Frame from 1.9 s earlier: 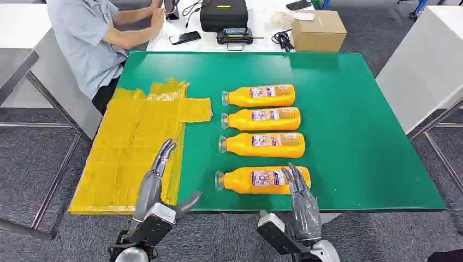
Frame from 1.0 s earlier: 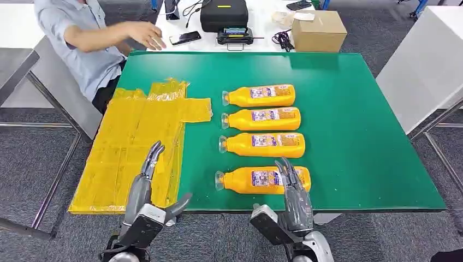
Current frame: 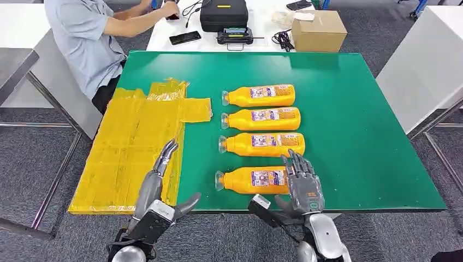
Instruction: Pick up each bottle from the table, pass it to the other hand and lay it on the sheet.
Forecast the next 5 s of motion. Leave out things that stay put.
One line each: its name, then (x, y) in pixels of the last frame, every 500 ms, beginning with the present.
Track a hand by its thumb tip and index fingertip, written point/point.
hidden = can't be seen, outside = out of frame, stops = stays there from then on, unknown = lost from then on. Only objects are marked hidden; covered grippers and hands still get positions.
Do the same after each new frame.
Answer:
orange detergent bottle: (265, 180) (265, 180) (265, 180) (265, 179) (264, 176) (256, 176) (240, 172) (223, 167) (206, 167) (188, 172) (187, 168)
left robot hand: (200, 194)/(174, 140) (205, 196)/(181, 142) (206, 196)/(182, 141) (211, 198)/(192, 142) (213, 197)/(192, 141) (209, 193)/(183, 138) (207, 194)/(183, 145) (205, 196)/(182, 151) (203, 196)/(184, 150) (202, 194)/(188, 138) (200, 189)/(190, 139)
right robot hand: (276, 197)/(283, 156) (279, 198)/(291, 159) (281, 200)/(289, 161) (281, 196)/(289, 161) (283, 195)/(288, 162) (279, 196)/(282, 165) (263, 194)/(267, 160) (247, 192)/(253, 156) (231, 193)/(237, 155) (216, 200)/(218, 159) (218, 202)/(224, 158)
human hand (seated person's right) on the left: (173, 7)/(179, 11) (173, 7)/(179, 10) (174, 6)/(179, 9) (169, 9)/(175, 12) (165, 14)/(171, 16) (163, 28)/(168, 30) (165, 24)/(170, 27) (167, 21)/(173, 24) (169, 19)/(175, 22) (170, 18)/(176, 21) (171, 30)/(177, 32)
human hand (seated person's left) on the right: (150, 4)/(154, 1) (159, 2)/(165, 1) (161, 2)/(167, 1) (166, 3)/(173, 1) (168, 3)/(175, 1) (166, 2)/(173, 1) (162, 3)/(168, 1) (157, 4)/(163, 1) (155, 4)/(160, 1) (156, 4)/(161, 1) outside

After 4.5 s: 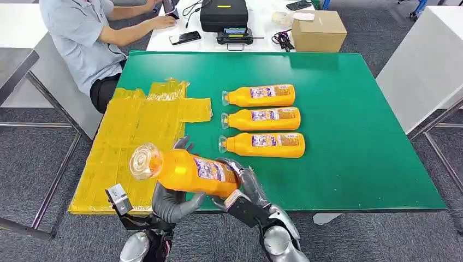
orange detergent bottle: (188, 172) (187, 168) (186, 163) (175, 159) (157, 159) (154, 164) (156, 163) stops
left robot hand: (202, 194)/(188, 138) (200, 189)/(190, 139) (199, 184)/(191, 140) (190, 177)/(187, 138) (176, 175)/(175, 139) (172, 179)/(172, 145) (171, 181)/(174, 146) (173, 182)/(175, 146) (179, 184)/(179, 144) (200, 183)/(180, 131) (207, 181)/(170, 120)
right robot hand: (216, 200)/(218, 159) (218, 202)/(224, 158) (221, 204)/(230, 156) (227, 203)/(238, 155) (233, 200)/(245, 154) (233, 200)/(248, 153) (234, 198)/(249, 153) (234, 198)/(250, 153) (239, 199)/(253, 152) (266, 185)/(274, 141) (287, 171)/(292, 132)
human hand (seated person's right) on the left: (170, 18)/(176, 21) (171, 30)/(177, 32) (173, 41)/(178, 44) (174, 50)/(180, 52) (176, 51)/(182, 54) (176, 51)/(182, 54) (176, 51)/(181, 54) (176, 52)/(181, 54) (176, 53)/(181, 55) (181, 56)/(187, 60) (217, 123)/(225, 137)

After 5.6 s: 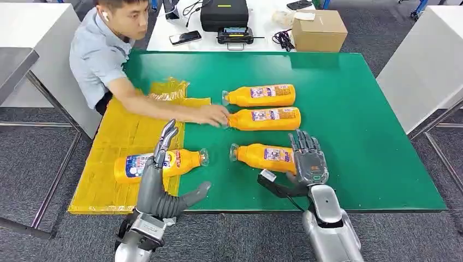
orange detergent bottle: (159, 165) (159, 165) (159, 165) (159, 165) (159, 165) (159, 165) (159, 165) (159, 165) (146, 135) (147, 115) (151, 96)
orange detergent bottle: (276, 158) (277, 159) (277, 159) (277, 159) (277, 159) (277, 158) (276, 154) (270, 151) (246, 150) (228, 153) (210, 157)
left robot hand: (210, 184)/(174, 120) (209, 184)/(174, 120) (208, 184)/(174, 122) (210, 186)/(178, 123) (214, 187)/(182, 123) (215, 187)/(184, 123) (216, 185)/(186, 120) (208, 179)/(175, 117) (206, 181)/(184, 134) (208, 180)/(189, 135) (210, 179)/(194, 134)
right robot hand: (287, 174)/(291, 135) (287, 183)/(289, 144) (287, 187)/(290, 149) (288, 184)/(293, 147) (289, 176)/(301, 141) (289, 175)/(301, 142) (291, 172)/(300, 145) (288, 176)/(295, 148) (263, 179)/(272, 147) (244, 182)/(252, 149) (226, 186)/(233, 150)
human hand (seated person's right) on the left: (225, 112)/(230, 119) (158, 79)/(163, 83) (155, 81)/(160, 85) (154, 80)/(159, 84) (153, 81)/(158, 84) (153, 82)/(158, 85) (153, 82)/(158, 85) (151, 80)/(156, 84) (134, 120)/(128, 133) (156, 96)/(153, 106) (180, 68)/(183, 74)

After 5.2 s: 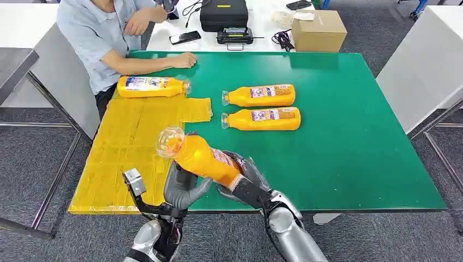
orange detergent bottle: (202, 159) (196, 161) (191, 163) (187, 160) (172, 156) (161, 156) (154, 162) (158, 149) (157, 156) stops
orange detergent bottle: (263, 119) (263, 119) (263, 119) (263, 119) (263, 119) (263, 119) (263, 119) (263, 119) (263, 119) (263, 119) (267, 131)
left robot hand: (211, 178)/(196, 134) (212, 177)/(199, 135) (213, 176)/(201, 136) (208, 173)/(193, 140) (190, 169)/(184, 137) (177, 170)/(175, 137) (172, 178)/(168, 140) (171, 176)/(167, 138) (176, 176)/(172, 138) (192, 177)/(181, 134) (211, 179)/(189, 124)
right robot hand: (218, 188)/(224, 151) (214, 191)/(220, 154) (210, 193)/(216, 156) (210, 206)/(215, 156) (218, 204)/(226, 158) (224, 203)/(232, 159) (224, 203)/(233, 159) (225, 203)/(233, 159) (226, 203)/(235, 160) (240, 199)/(250, 152) (270, 189)/(282, 141)
human hand (seated person's right) on the left: (191, 55)/(197, 59) (199, 56)/(204, 61) (206, 58)/(212, 62) (206, 58)/(211, 62) (206, 58)/(211, 62) (206, 58)/(211, 62) (205, 58)/(211, 62) (206, 58)/(211, 62) (207, 58)/(212, 63) (215, 75)/(221, 81) (228, 114)/(236, 120)
human hand (seated person's left) on the right: (128, 24)/(125, 33) (140, 13)/(138, 21) (153, 2)/(151, 9) (154, 4)/(153, 12) (150, 31)/(151, 40) (143, 48)/(145, 57) (132, 49)/(131, 58) stops

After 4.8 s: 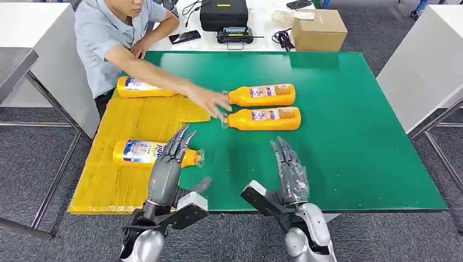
orange detergent bottle: (156, 154) (156, 154) (154, 143) (148, 115) (145, 106) stops
orange detergent bottle: (263, 119) (273, 147) (278, 158) (277, 158) (277, 157) (275, 156) (274, 153) (272, 151) (257, 152) (239, 148) (219, 142)
left robot hand: (210, 179)/(189, 125) (213, 180)/(189, 123) (218, 183)/(192, 122) (223, 185)/(197, 123) (226, 185)/(203, 123) (231, 186)/(211, 124) (236, 188)/(217, 124) (235, 186)/(215, 124) (222, 176)/(195, 124) (214, 173)/(187, 131) (216, 179)/(196, 143)
right robot hand: (259, 194)/(272, 141) (286, 182)/(297, 140) (295, 177)/(305, 140) (290, 177)/(301, 140) (286, 176)/(297, 139) (283, 174)/(292, 137) (282, 170)/(290, 137) (279, 169)/(286, 141) (266, 175)/(273, 145) (250, 174)/(257, 144) (232, 172)/(240, 140)
human hand (seated person's right) on the left: (226, 100)/(232, 109) (231, 136)/(242, 136) (212, 127)/(219, 135) (169, 106)/(174, 115) (183, 72)/(188, 78) (204, 58)/(209, 62) stops

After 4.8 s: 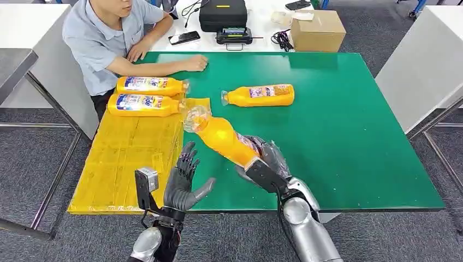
orange detergent bottle: (226, 140) (210, 146) (204, 148) (195, 154) (190, 156) (190, 154) (191, 152) (184, 149) (178, 147) (178, 154) (171, 159)
left robot hand: (214, 179)/(194, 143) (218, 178)/(199, 143) (217, 177)/(198, 144) (215, 174)/(195, 140) (212, 171)/(194, 136) (212, 169)/(193, 135) (213, 168)/(190, 135) (204, 161)/(175, 136) (195, 159)/(166, 137) (188, 169)/(177, 139) (180, 176)/(178, 143)
right robot hand: (237, 168)/(246, 137) (225, 177)/(232, 144) (219, 181)/(224, 147) (213, 187)/(216, 150) (209, 190)/(212, 152) (207, 191)/(211, 147) (203, 193)/(211, 138) (207, 193)/(216, 142) (209, 194)/(220, 145) stops

